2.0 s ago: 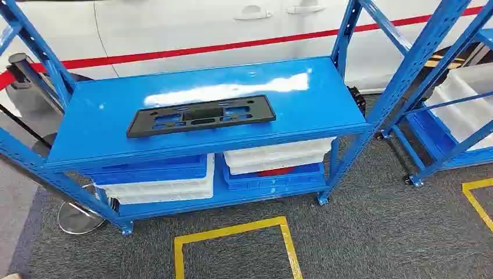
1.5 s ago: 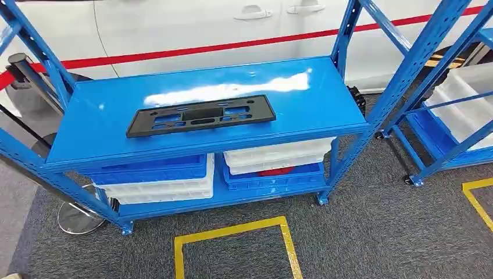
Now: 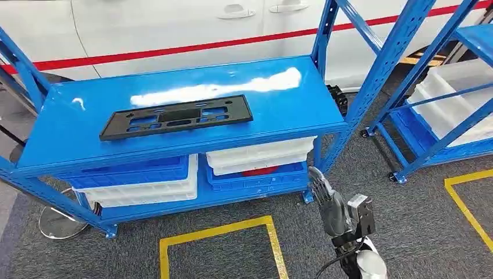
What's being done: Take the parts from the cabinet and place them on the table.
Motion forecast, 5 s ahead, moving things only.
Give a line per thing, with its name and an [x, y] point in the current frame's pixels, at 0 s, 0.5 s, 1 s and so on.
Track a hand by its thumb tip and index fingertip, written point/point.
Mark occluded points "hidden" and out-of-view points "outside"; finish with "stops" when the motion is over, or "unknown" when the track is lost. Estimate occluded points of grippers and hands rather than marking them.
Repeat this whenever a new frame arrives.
black license plate holder: [177, 118] [173, 119] [178, 119] [194, 117] [208, 116] [205, 121] [212, 129] [206, 144] [210, 162] [208, 170] [205, 175]
right robot hand: [337, 197]/[311, 167] [356, 205]/[304, 142] [363, 219]/[292, 135] [355, 240]/[273, 149] [348, 259]/[256, 163] [346, 257]/[253, 165] [339, 254]/[244, 168] [331, 244]/[242, 161] [307, 231]/[225, 155] [246, 232]/[202, 168] [184, 231]/[170, 166]

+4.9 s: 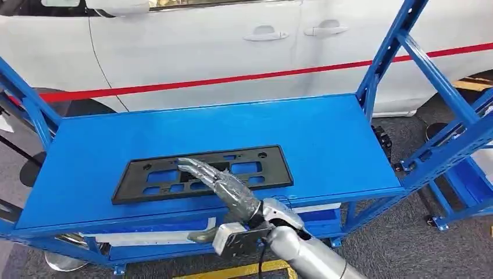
black license plate holder: [203, 174] [210, 176] [203, 180] [211, 180] [212, 178] [219, 175] [234, 171] [237, 170] [218, 108] [320, 143] [312, 173]
right robot hand: [190, 237]/[179, 166] [170, 214]/[145, 168] [174, 226]/[143, 187] [177, 220]/[149, 180] [189, 206]/[167, 171] [201, 196]/[186, 169] [213, 193]/[206, 175] [217, 187]/[210, 171] [219, 133]/[233, 119] [330, 149]/[317, 147] [307, 184]/[313, 182]

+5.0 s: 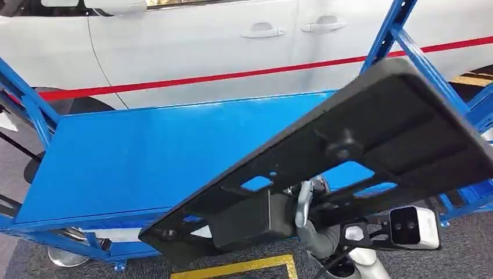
black license plate holder: [312, 173] [308, 197] [307, 197] [307, 197] [309, 193] [314, 191] [319, 188] [326, 201] [337, 215] [349, 218] [358, 219]
right robot hand: [307, 184]/[313, 182] [295, 201]/[303, 198] [295, 200]/[303, 197] [294, 199]/[303, 197] [298, 197]/[306, 193] [304, 196]/[312, 192] [307, 194]/[315, 190] [310, 201]/[319, 199] [318, 207]/[328, 206] [332, 213]/[340, 212] [342, 216]/[351, 216]

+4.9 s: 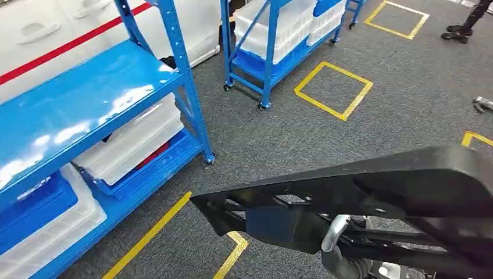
black license plate holder: [358, 220] [358, 214] [343, 181] [328, 220] [313, 250] [271, 215] [251, 174] [269, 173] [267, 180] [266, 186] [269, 193]
right robot hand: [343, 217]/[351, 217] [341, 210]/[350, 210] [340, 187]/[347, 187] [312, 224]/[320, 224] [288, 254]/[297, 254] [263, 217]/[272, 215] [253, 181]/[261, 176] [268, 182]/[276, 177] [265, 189]/[272, 184] [262, 194]/[269, 190] [265, 200]/[272, 196]

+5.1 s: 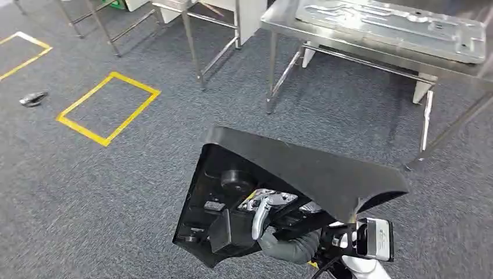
black license plate holder: [270, 195] [273, 196] [272, 195] [269, 185] [270, 176] [275, 174] [280, 178] [286, 190] [282, 194] [288, 200] [309, 208]
right robot hand: [267, 201]/[273, 197] [270, 201]/[277, 197] [270, 200]/[277, 196] [268, 192]/[276, 188] [268, 185]/[276, 181] [271, 184]/[279, 180] [274, 187]/[282, 183] [279, 198]/[287, 193] [277, 201]/[285, 197] [278, 207]/[286, 203] [294, 206]/[302, 204]

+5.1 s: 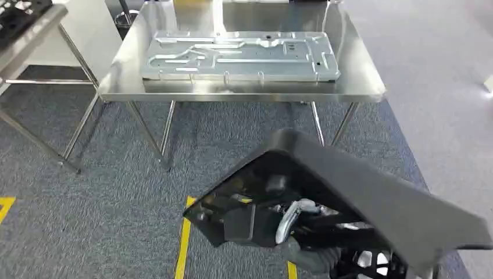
black license plate holder: [312, 210] [315, 215] [322, 210] [325, 186] [326, 158] [327, 130] [314, 79] [299, 96] [294, 129] [298, 134] [294, 133]
right robot hand: [297, 206]/[305, 204] [297, 210]/[306, 208] [305, 206]/[314, 206] [309, 189]/[315, 184] [312, 170]/[315, 158] [315, 150]/[314, 132] [315, 94]/[313, 78] [280, 105]/[272, 93] [275, 140]/[267, 128] [277, 144]/[266, 121] [259, 135]/[262, 88]

